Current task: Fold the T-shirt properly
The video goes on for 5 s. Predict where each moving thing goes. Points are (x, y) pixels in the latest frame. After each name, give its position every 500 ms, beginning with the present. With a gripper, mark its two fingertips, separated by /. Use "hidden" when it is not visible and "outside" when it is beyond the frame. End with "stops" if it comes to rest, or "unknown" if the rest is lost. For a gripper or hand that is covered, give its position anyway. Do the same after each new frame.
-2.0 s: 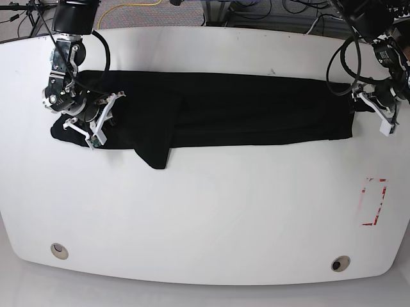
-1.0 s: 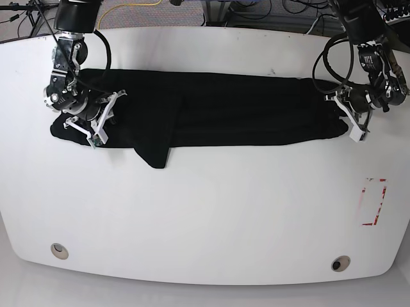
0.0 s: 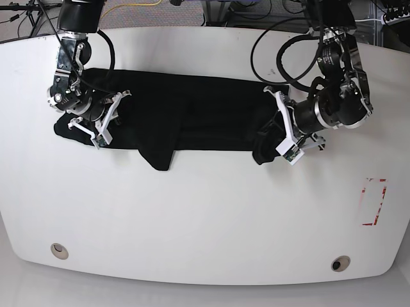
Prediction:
robot's left gripper: (263, 141)/(259, 138) (250, 142)/(242, 136) (229, 140)/(212, 123) (252, 170)/(233, 156) (272, 147)/(259, 138) (275, 125)/(269, 122) (278, 127)/(273, 125) (281, 127)/(276, 125) (281, 127)/(276, 125) (281, 127)/(276, 125) (278, 128)/(273, 125)
robot's right gripper: (123, 123)/(116, 126) (123, 123)/(117, 126) (123, 123)/(117, 126) (126, 122)/(120, 125) (126, 123)/(120, 127) (115, 146)/(97, 153) (72, 147)/(40, 140) (57, 128)/(38, 113) (78, 121)/(60, 107) (112, 121)/(91, 114) (90, 124)/(88, 124)

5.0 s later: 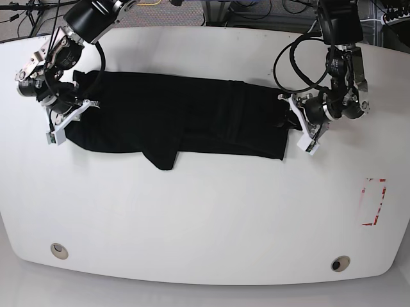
black T-shirt: (172, 117) (182, 125) (200, 133) (204, 136) (205, 135) (205, 135) (208, 135) (214, 135) stops
robot's left gripper: (278, 128)/(273, 125) (265, 132)/(260, 130) (252, 132)/(247, 130) (245, 130)/(240, 128) (244, 129)/(239, 127) (243, 131)/(230, 126) (262, 140)/(248, 138) (314, 156)/(304, 156) (397, 159)/(388, 161) (379, 160)/(368, 159) (378, 157)/(367, 156)
robot's right gripper: (90, 124)/(88, 124) (118, 133)/(115, 134) (178, 152)/(176, 154) (213, 148)/(210, 150) (225, 142)/(217, 148) (250, 141)/(226, 162) (231, 145)/(206, 170) (228, 138)/(203, 163) (241, 114)/(219, 137) (276, 119)/(261, 137) (288, 118)/(277, 138)

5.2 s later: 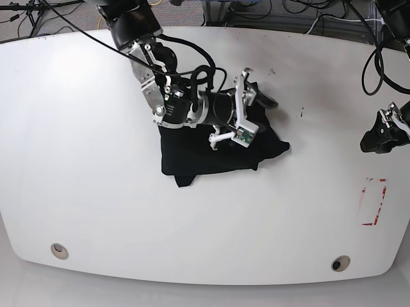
black T-shirt: (215, 134) (219, 133) (224, 132) (226, 131) (226, 131) (220, 132) (215, 133) (219, 133) (223, 131) stops
robot's left gripper: (379, 157)/(367, 156) (370, 154)/(359, 152) (361, 156)/(348, 152) (293, 140)/(277, 126) (237, 131)/(233, 127) (222, 107)/(218, 104) (246, 134)/(243, 131) (273, 143)/(270, 139) (281, 167)/(278, 164) (259, 181)/(230, 172) (230, 155)/(208, 147)
robot's right gripper: (273, 108)/(263, 127) (264, 81)/(253, 97) (283, 101)/(273, 120) (230, 148)/(217, 165) (199, 175)/(190, 183) (188, 159)/(186, 161) (173, 131)/(171, 132) (198, 107)/(196, 109) (200, 119)/(197, 121) (158, 146)/(155, 148) (154, 145)/(152, 147)

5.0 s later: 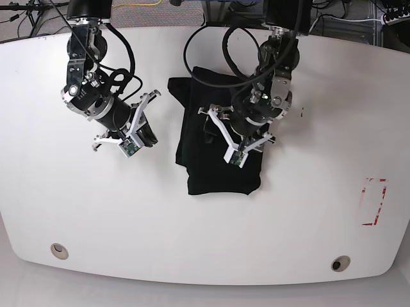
black T-shirt: (223, 130) (226, 127) (278, 125) (358, 116) (402, 109) (407, 111) stops
robot's left gripper: (230, 155)/(208, 147) (219, 142)/(199, 132) (295, 139)/(277, 129) (376, 126)/(359, 116) outside/(396, 115) outside/(396, 152) (347, 152)/(324, 142) (297, 74)/(274, 67) outside outside outside
robot's right gripper: (154, 145)/(152, 147) (154, 143)/(151, 145) (146, 146)/(143, 148) (146, 142)/(144, 144) (148, 133)/(145, 135) (137, 142)/(135, 144) (125, 139)/(122, 140) (121, 84)/(118, 85) (127, 23)/(125, 24) outside outside

